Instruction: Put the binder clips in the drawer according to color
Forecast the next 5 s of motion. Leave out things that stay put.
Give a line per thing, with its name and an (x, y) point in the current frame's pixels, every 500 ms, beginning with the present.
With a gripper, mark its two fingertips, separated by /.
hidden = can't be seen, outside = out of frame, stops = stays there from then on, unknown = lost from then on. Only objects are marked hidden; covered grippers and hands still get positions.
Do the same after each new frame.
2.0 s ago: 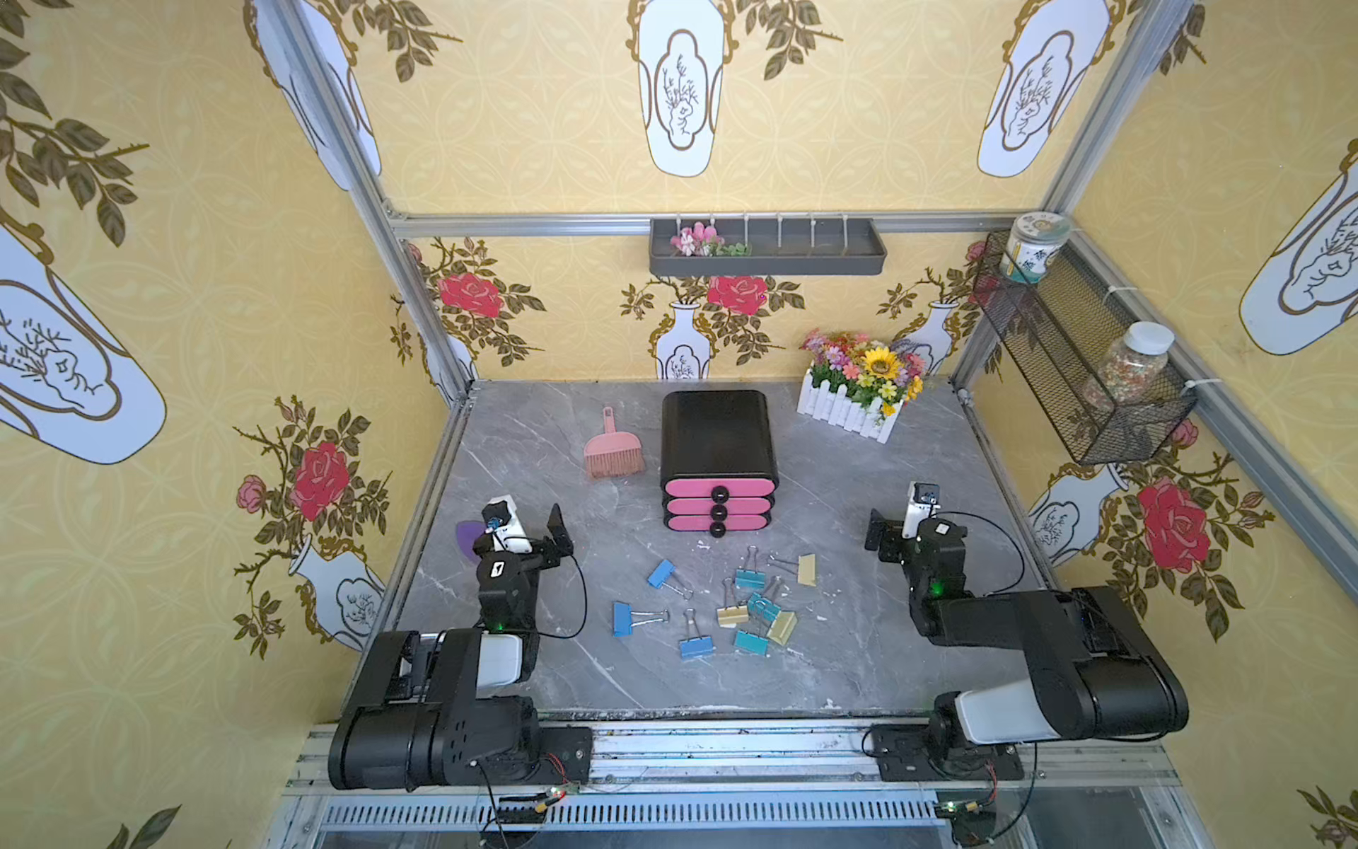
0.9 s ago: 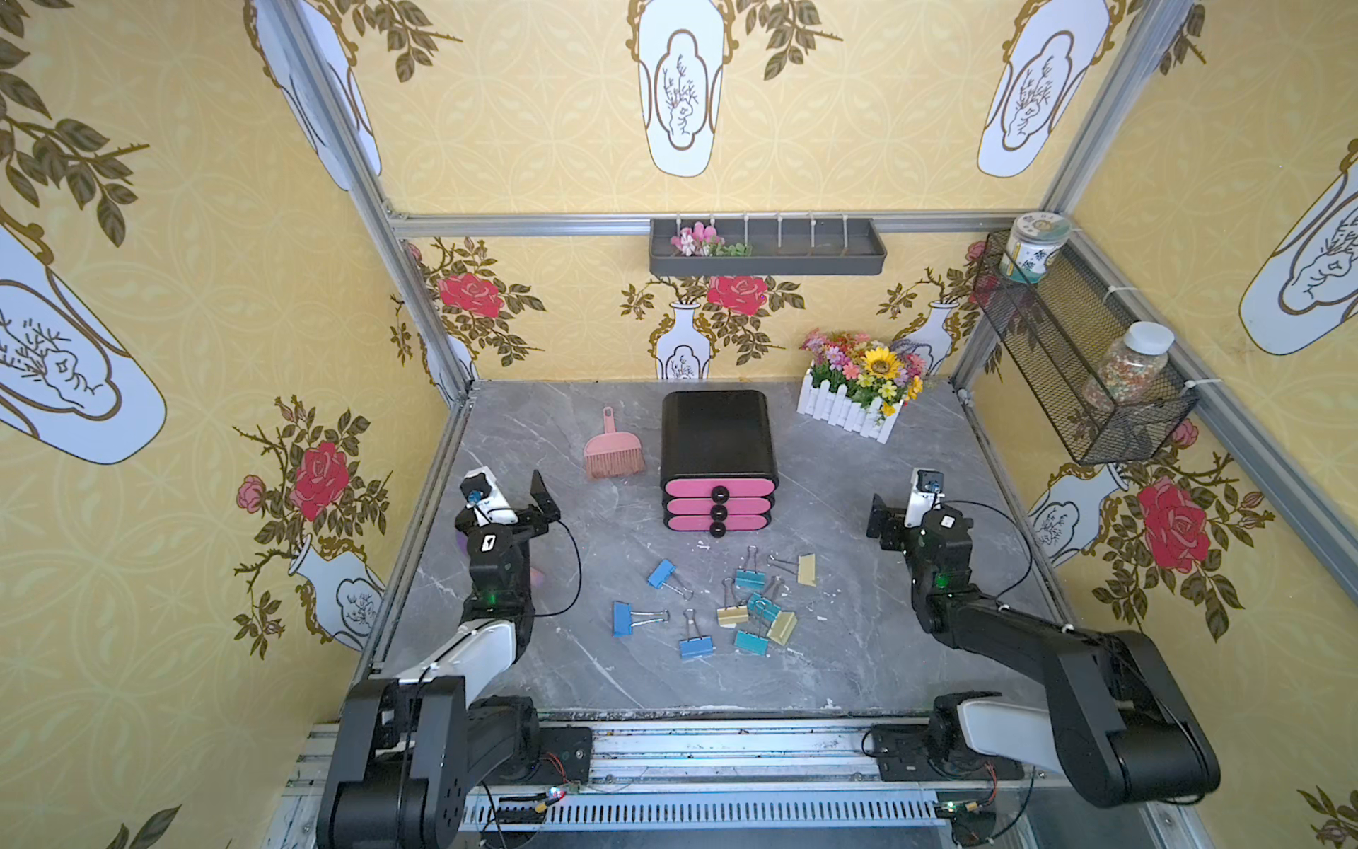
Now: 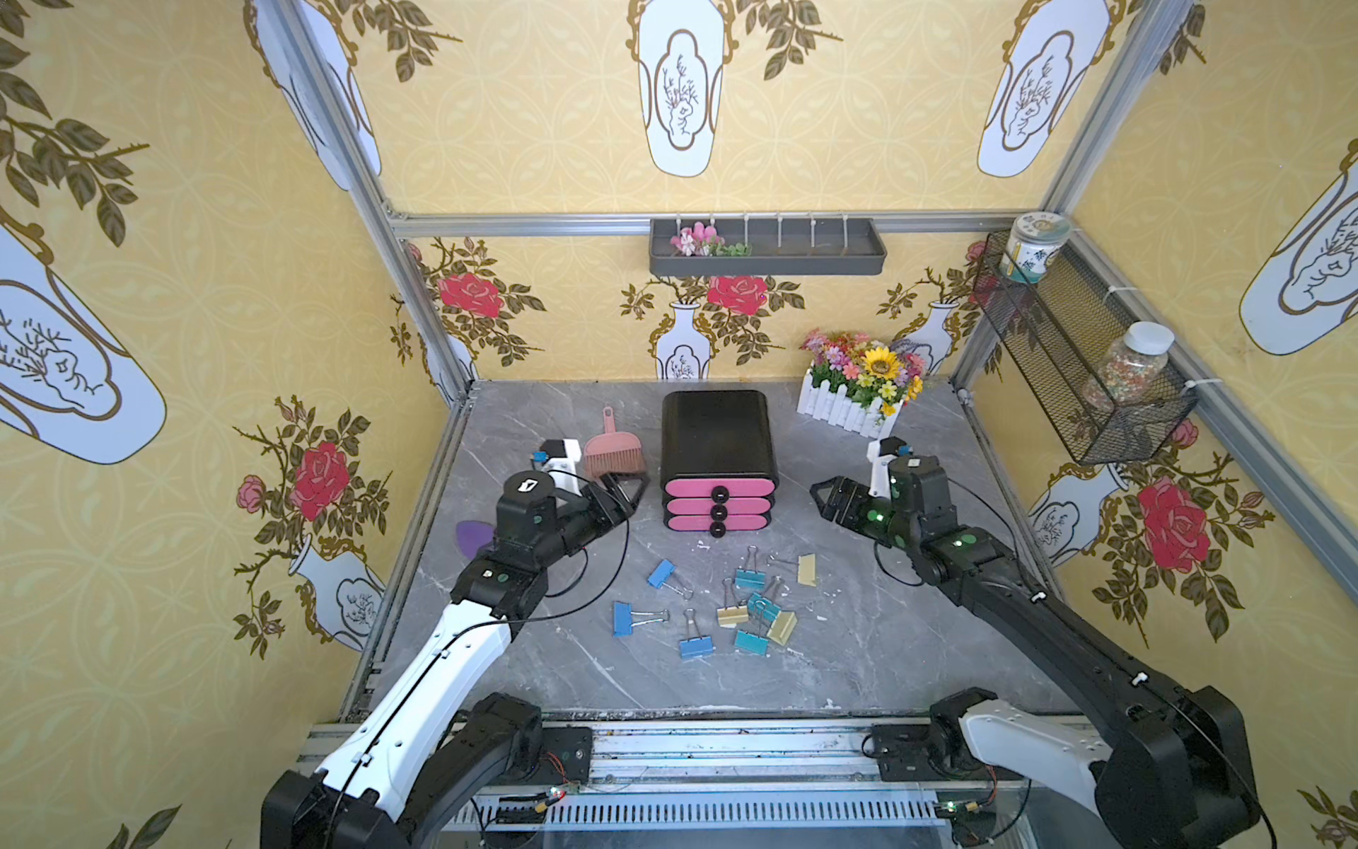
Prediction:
robot's left gripper: (624, 493)/(646, 476) (693, 533)/(710, 515) (701, 518)/(716, 501) (716, 510)/(727, 495) (720, 508)/(731, 494) (721, 501)/(730, 489) (728, 497)/(735, 488) (736, 522)/(743, 513) (737, 548)/(744, 536) (734, 557)/(745, 538) (723, 574)/(735, 554)
robot's right gripper: (813, 488)/(845, 501) (776, 507)/(805, 518) (778, 500)/(807, 512) (786, 499)/(816, 512) (794, 502)/(825, 516) (795, 504)/(826, 518) (797, 509)/(828, 523) (799, 517)/(830, 531) (807, 535)/(839, 551) (809, 544)/(843, 562) (811, 560)/(848, 577)

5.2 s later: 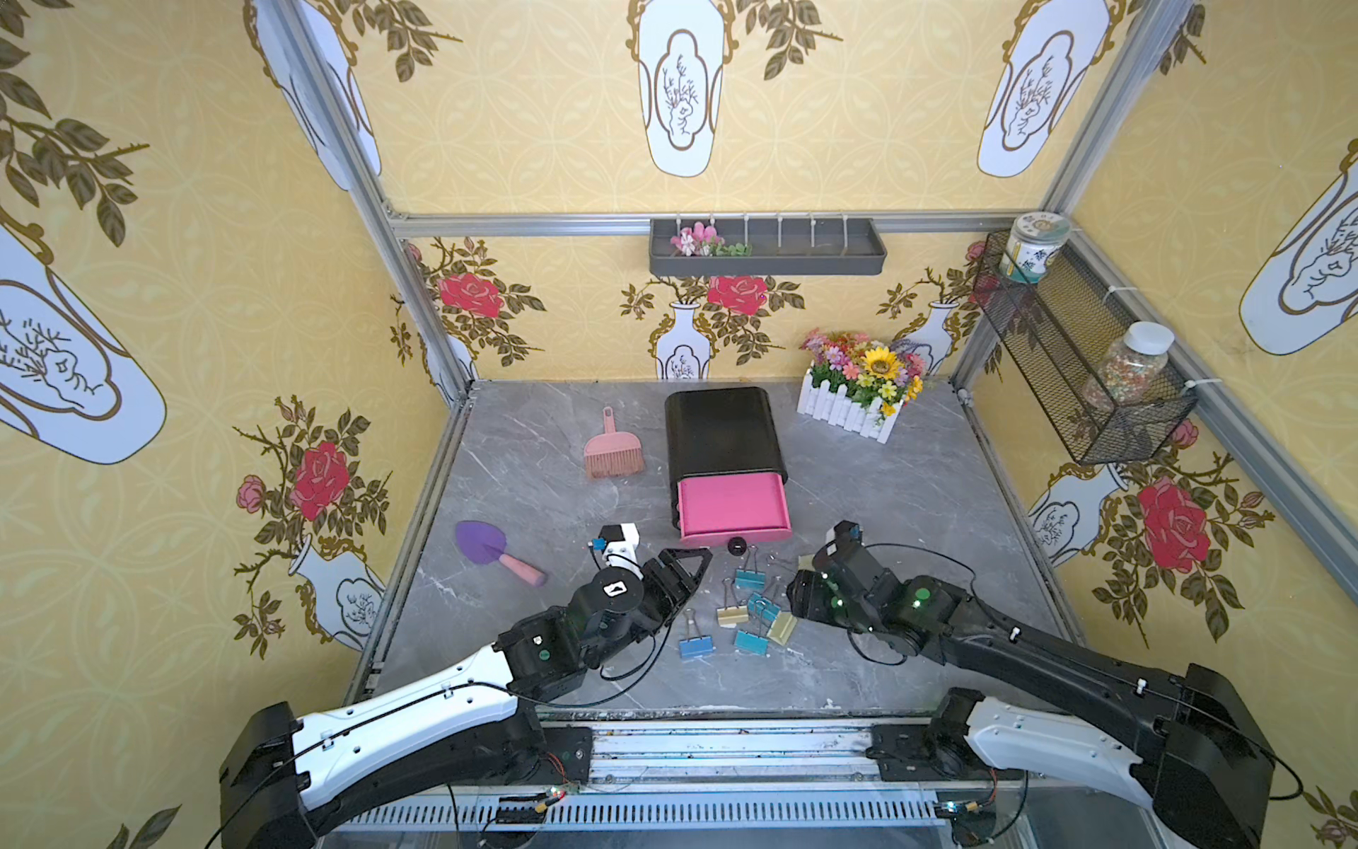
yellow binder clip: (781, 626) (781, 626) hidden hidden hidden hidden hidden hidden hidden (774, 620) (747, 518)
robot's left gripper: (693, 576)/(710, 554) (661, 589)/(685, 567) (660, 592)/(685, 569) (659, 594)/(683, 571) (657, 595)/(681, 572) (658, 596)/(681, 572) (659, 594)/(681, 570) (660, 593)/(683, 568) (662, 592)/(685, 568) (666, 582)/(688, 558) (650, 568)/(673, 543)
robot's right gripper: (789, 590)/(828, 599) (787, 639)/(830, 639) (772, 643)/(819, 637) (751, 651)/(797, 638) (752, 631)/(799, 621) (749, 631)/(782, 623) (751, 634)/(781, 625) (751, 648)/(780, 639) (772, 657)/(801, 644) (769, 636)/(799, 621) (745, 534)/(774, 523)

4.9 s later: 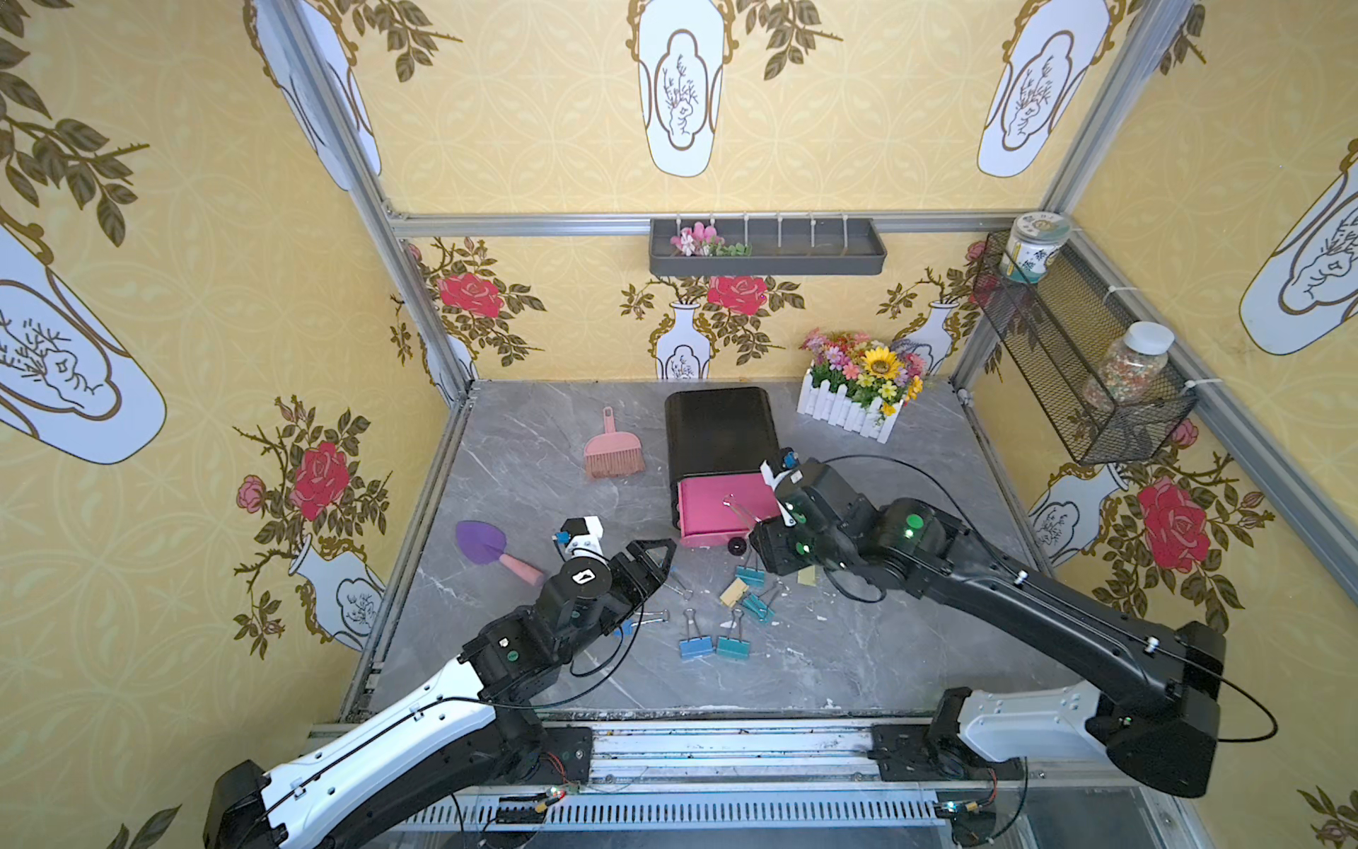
yellow binder clip: (755, 518) (730, 519) stops
robot's right gripper: (751, 540)/(782, 529) (716, 530)/(743, 516) (709, 517)/(741, 501) (776, 504)/(821, 494) (830, 570)/(869, 579) (799, 575)/(835, 582) (775, 584)/(808, 587) (792, 583)/(832, 586) (770, 579)/(803, 581) (783, 579)/(825, 579) (786, 578)/(827, 574)

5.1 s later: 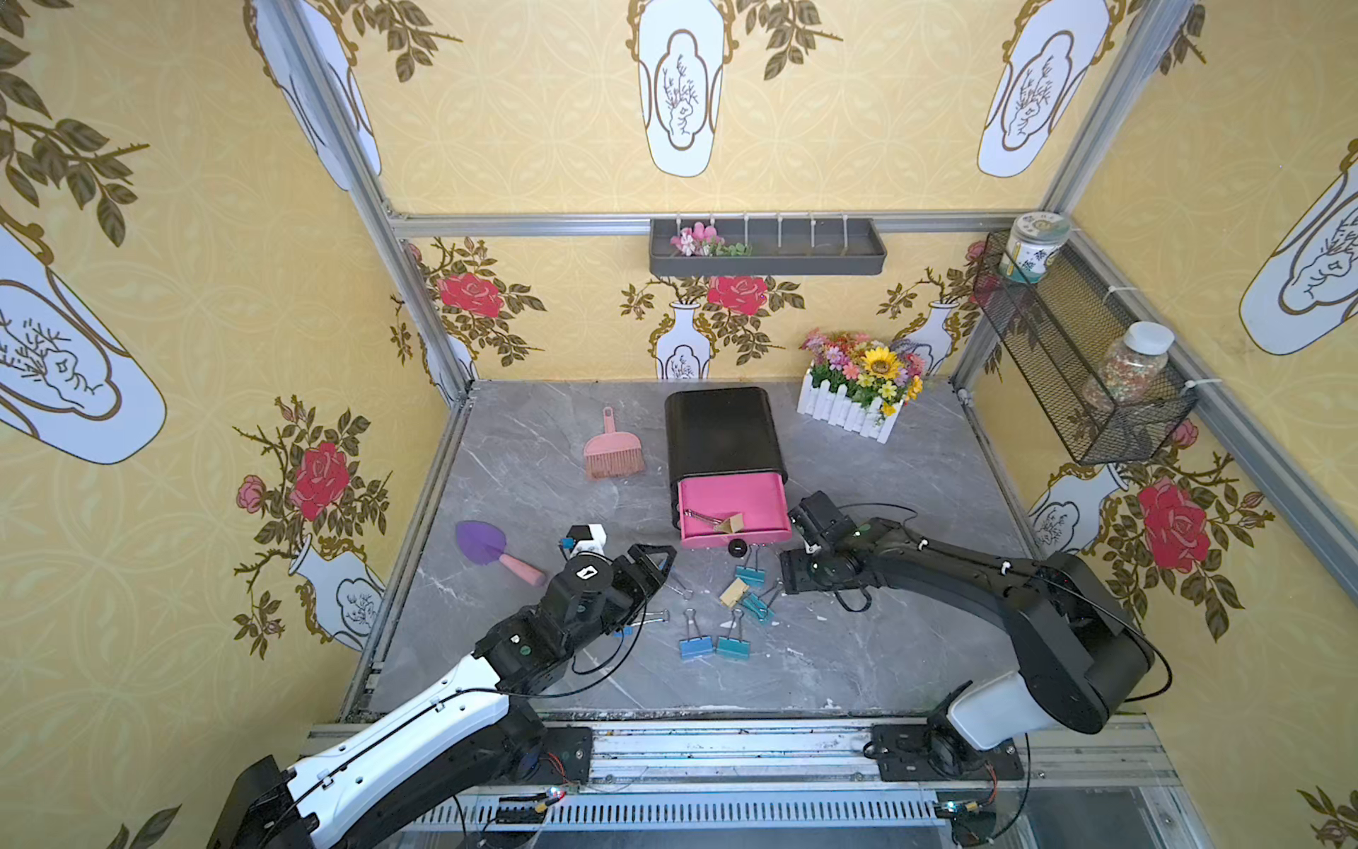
yellow binder clip: hidden hidden hidden (791, 571) (791, 571) hidden hidden hidden hidden hidden (746, 520)
robot's right gripper: (785, 578)/(825, 574) (783, 571)/(822, 569) (784, 558)/(816, 558) (793, 565)/(817, 566) (798, 573)/(837, 575) (788, 580)/(826, 580) (787, 567)/(820, 568) (800, 559)/(829, 561) (799, 513)/(830, 513) (750, 513)/(780, 509) (743, 499)/(786, 493)

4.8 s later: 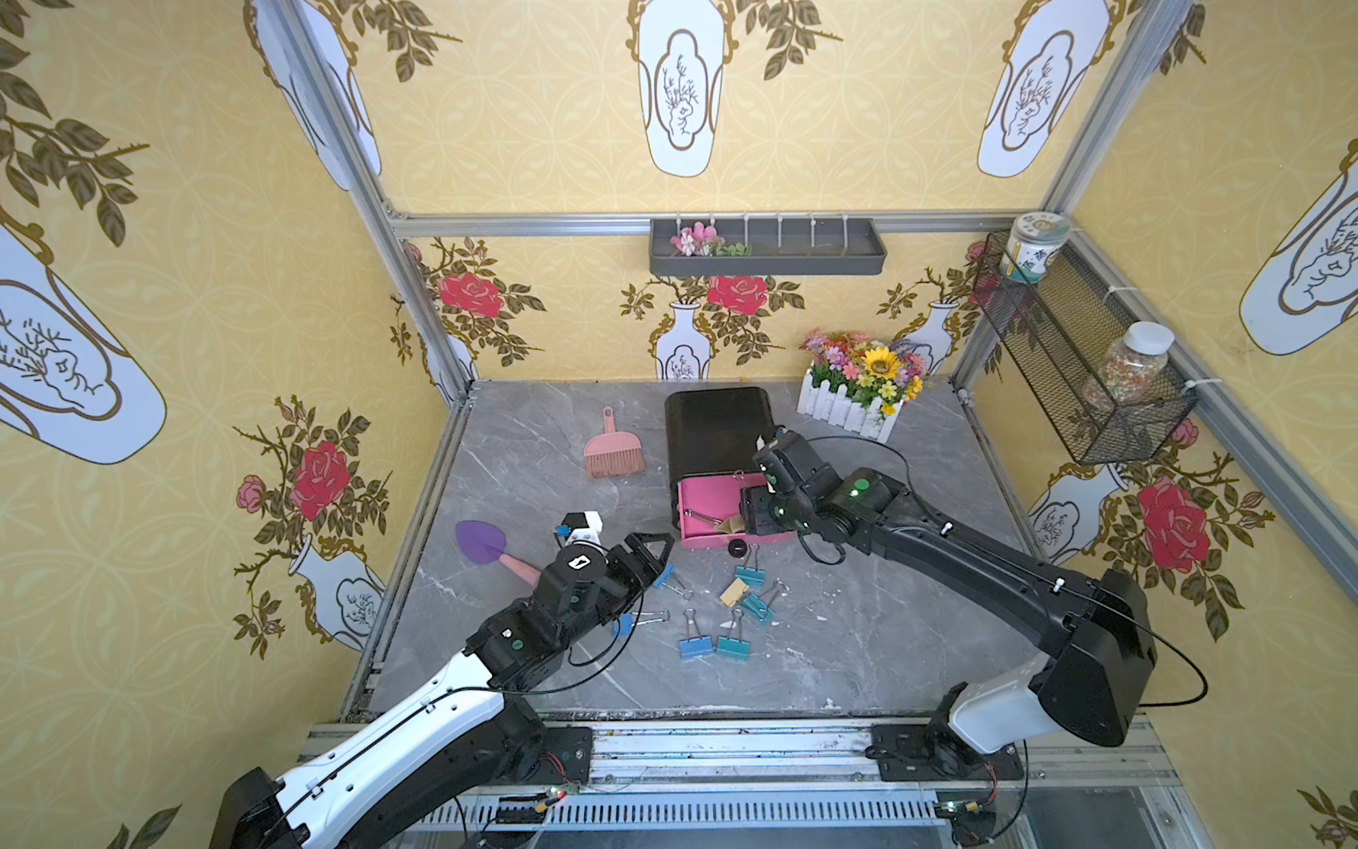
robot's left gripper: (649, 564)/(672, 538) (652, 565)/(675, 539) (656, 563)/(678, 537) (643, 570)/(665, 543) (642, 572)/(664, 545) (641, 582)/(667, 558) (657, 605)/(682, 583) stops
robot's right gripper: (741, 507)/(779, 502) (758, 507)/(796, 501) (729, 523)/(757, 516) (700, 535)/(725, 529) (707, 515)/(733, 510) (727, 498)/(760, 491) (787, 601)/(813, 599) (736, 622)/(765, 612) (738, 618)/(768, 606) stops

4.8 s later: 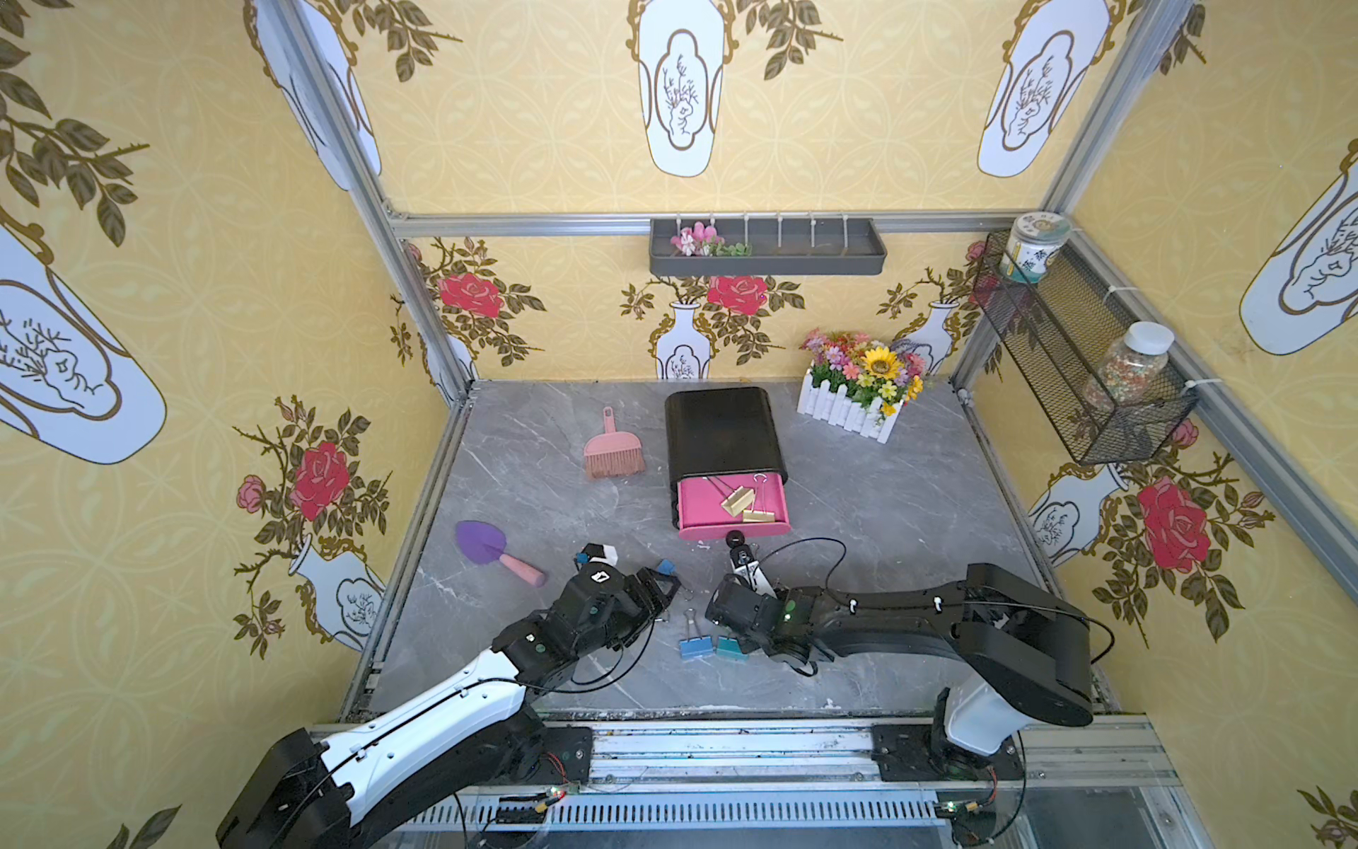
yellow binder clip: hidden hidden hidden hidden (753, 616) (753, 616) (753, 616) (749, 611) (752, 555) (713, 512) (700, 503)
robot's right gripper: (744, 612)/(765, 604) (744, 611)/(758, 605) (742, 617)/(755, 611) (757, 606)/(759, 605) (763, 604)/(784, 597) (749, 601)/(773, 595) (747, 601)/(763, 596) (749, 590)/(751, 590) (770, 540)/(772, 540) (721, 481)/(723, 481) (711, 479)/(713, 479)

